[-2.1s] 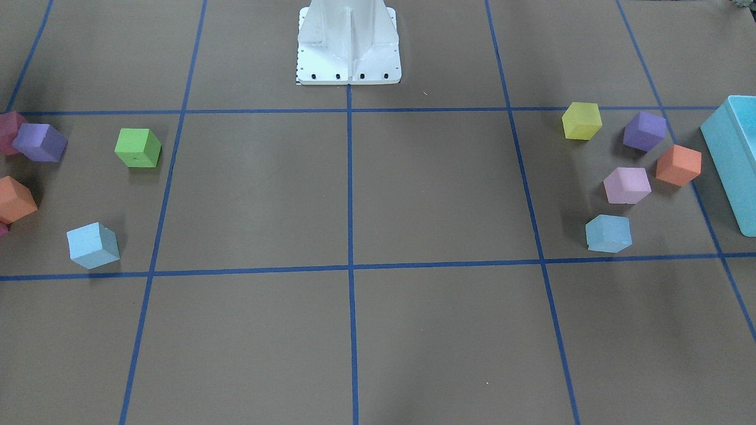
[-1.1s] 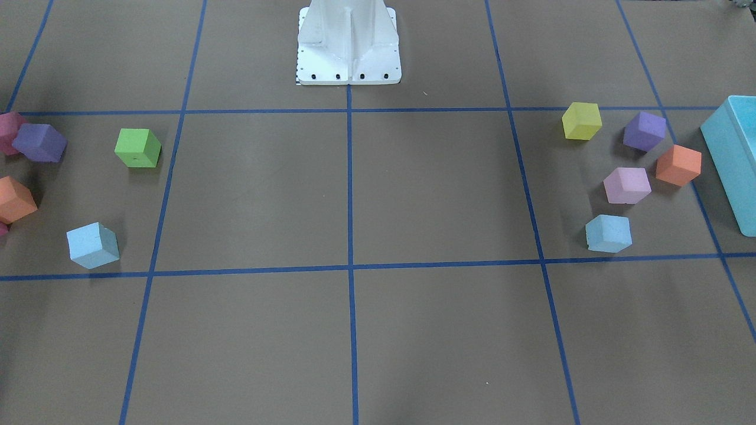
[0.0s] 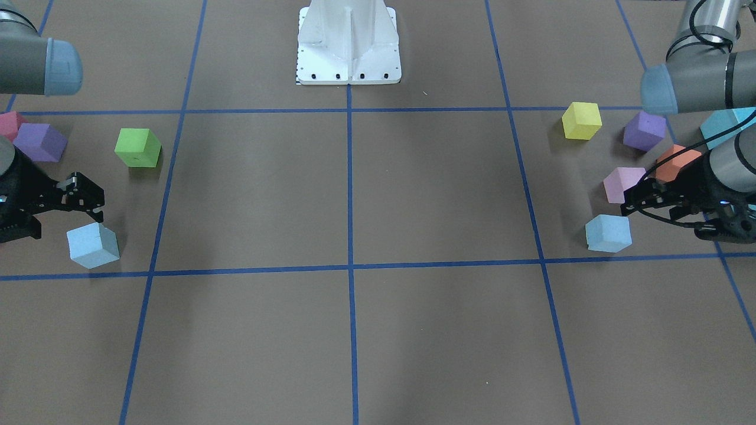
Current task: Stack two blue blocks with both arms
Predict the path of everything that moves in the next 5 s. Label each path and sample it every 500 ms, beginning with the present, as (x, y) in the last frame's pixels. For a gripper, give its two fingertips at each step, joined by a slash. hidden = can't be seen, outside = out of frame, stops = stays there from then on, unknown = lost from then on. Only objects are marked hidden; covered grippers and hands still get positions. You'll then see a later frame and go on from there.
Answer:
light blue block: (93, 246) (93, 246) (93, 246) (93, 246) (93, 246) (93, 246) (105, 245) (119, 245) (136, 244) (197, 236) (258, 228)
robot's left gripper: (670, 216)/(624, 211) (666, 234)/(623, 229) (659, 237)/(615, 232) (644, 238)/(602, 234) (641, 237)/(599, 234) (640, 237)/(599, 233) (640, 237)/(599, 234) (637, 238)/(595, 234) (636, 237)/(595, 233) (621, 234)/(585, 230) (609, 234)/(585, 232)
robot's right gripper: (101, 219)/(44, 234) (118, 230)/(64, 246) (113, 242)/(63, 259) (109, 238)/(60, 256) (112, 233)/(65, 250) (111, 231)/(69, 246) (108, 236)/(79, 247) (117, 239)/(90, 250) (149, 232)/(119, 241) (203, 225)/(173, 231) (274, 219)/(247, 222)

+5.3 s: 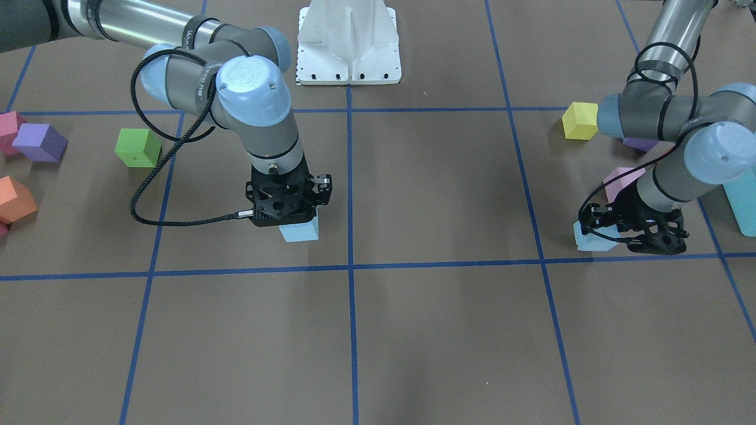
light blue block: (299, 223) (334, 215) (344, 210) (351, 207) stops
light blue block: (597, 233) (579, 231) (542, 229) (503, 227) (446, 215) (392, 206) (366, 200) (356, 197) stops
robot's left gripper: (607, 233)/(583, 231) (590, 228)/(566, 229) (556, 228)/(531, 232) (514, 221)/(490, 226) (455, 210)/(430, 213) (404, 200)/(379, 201) (375, 197)/(349, 197) (366, 192)/(341, 191) (374, 192)/(335, 191) (378, 187)/(333, 185) (478, 199)/(432, 195)
robot's right gripper: (312, 215)/(285, 217) (349, 208)/(324, 209) (361, 203)/(338, 204) (366, 200)/(335, 202) (360, 209)/(316, 213) (286, 228)/(238, 235) (238, 241)/(188, 253) (230, 243)/(180, 255) (228, 244)/(178, 256) (223, 246)/(172, 257) (156, 253)/(102, 263)

